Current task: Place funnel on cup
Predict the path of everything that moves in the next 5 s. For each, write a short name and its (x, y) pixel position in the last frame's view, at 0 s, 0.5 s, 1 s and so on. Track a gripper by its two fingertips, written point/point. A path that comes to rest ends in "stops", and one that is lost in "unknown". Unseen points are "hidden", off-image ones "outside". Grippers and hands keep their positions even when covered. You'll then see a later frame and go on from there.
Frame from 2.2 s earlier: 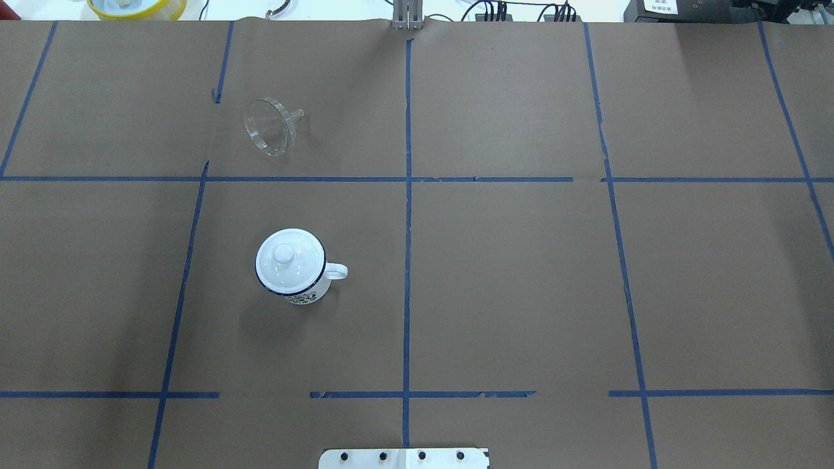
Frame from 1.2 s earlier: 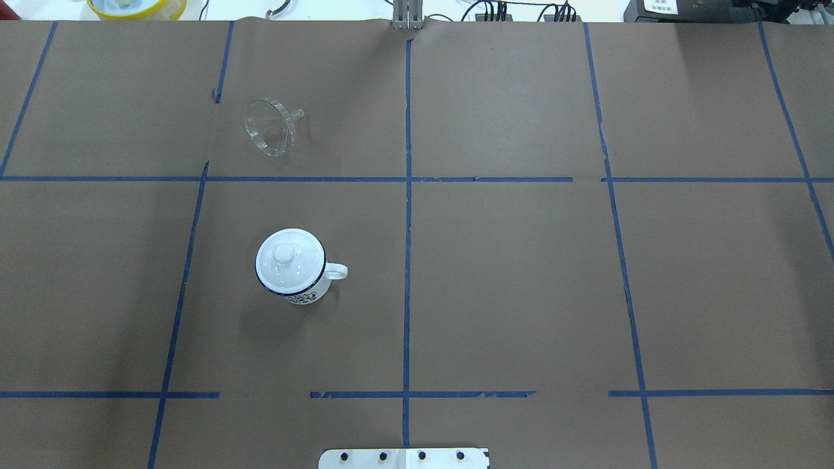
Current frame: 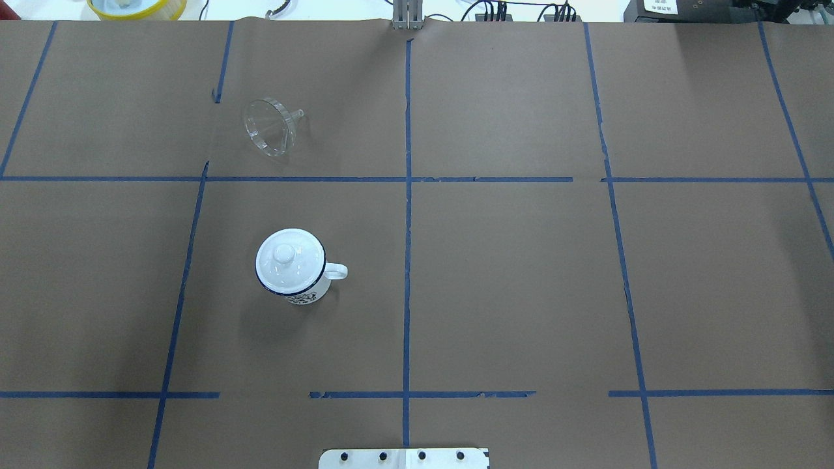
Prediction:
white lid with knob: (289, 261) (289, 261) (289, 261) (289, 261) (289, 261) (289, 261) (289, 261) (289, 261) (288, 259) (280, 252) (258, 250)
robot's left gripper: outside outside (83, 202)/(132, 185) (190, 208)/(245, 188) (234, 244)/(288, 222) (251, 264)/(302, 246) (262, 266)/(306, 251) (269, 264)/(305, 252) (274, 259)/(298, 251) (260, 247)/(282, 240) (224, 244)/(246, 236)

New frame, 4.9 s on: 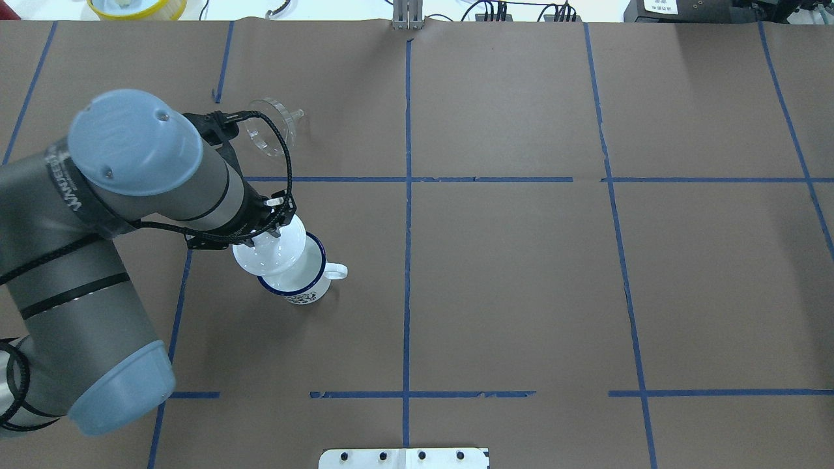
white lid with knob: (268, 242) (206, 294) (206, 331) stops
robot's left gripper: (231, 238)/(254, 230) (184, 297)/(206, 288) (189, 332)/(209, 323) (188, 334)/(208, 326) (192, 333)/(213, 325) (164, 322)/(216, 302) (128, 247)/(178, 221) (204, 188)/(240, 151) (241, 130)/(251, 85) (251, 129)/(256, 85) (267, 123)/(272, 84)

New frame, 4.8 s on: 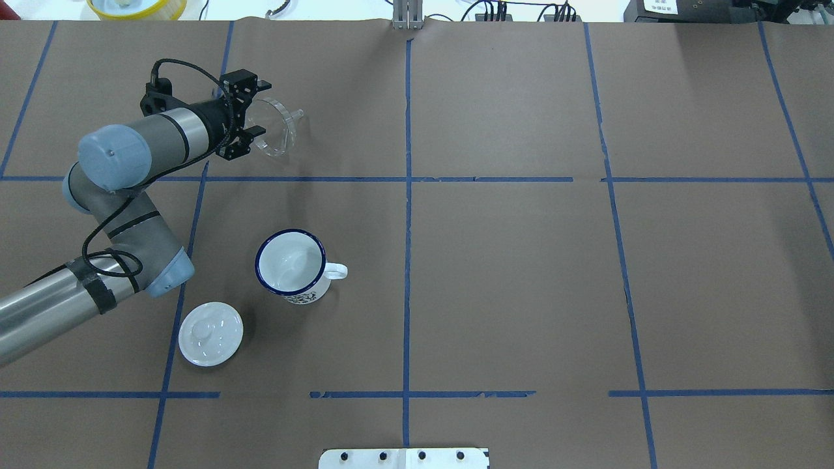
clear glass funnel: (272, 126) (274, 126) (281, 106) (294, 112) (270, 156) (264, 209) (276, 233) (279, 243) (282, 251) (286, 257) (287, 259)
robot's left gripper: (262, 127)/(268, 85) (272, 115)/(275, 88) (280, 78)/(281, 76) (301, 79)/(301, 77) (287, 124)/(289, 122) (290, 178)/(291, 176) (306, 215)/(308, 213) (306, 223)/(307, 221) (311, 234)/(313, 233) (313, 242)/(315, 240) (315, 242)/(317, 241)

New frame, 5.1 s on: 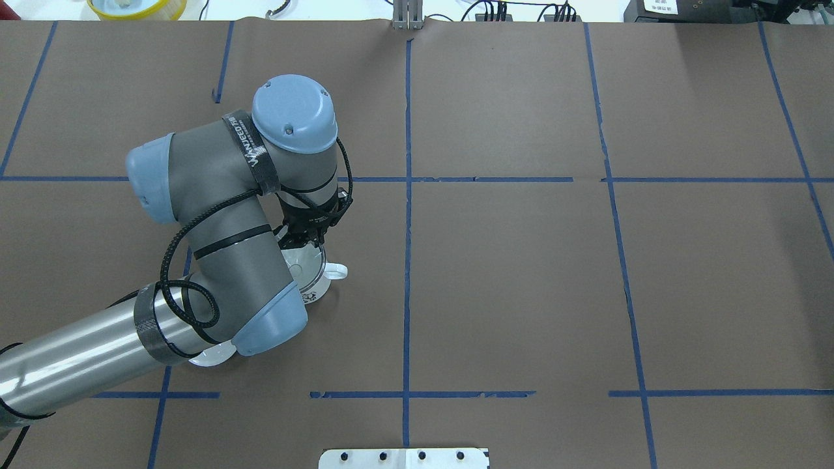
robot's left gripper: (316, 242)/(318, 240) (315, 242)/(317, 241) (310, 245)/(320, 239) (294, 247)/(335, 222) (216, 197)/(274, 177) (33, 165)/(94, 163) outside outside outside outside outside

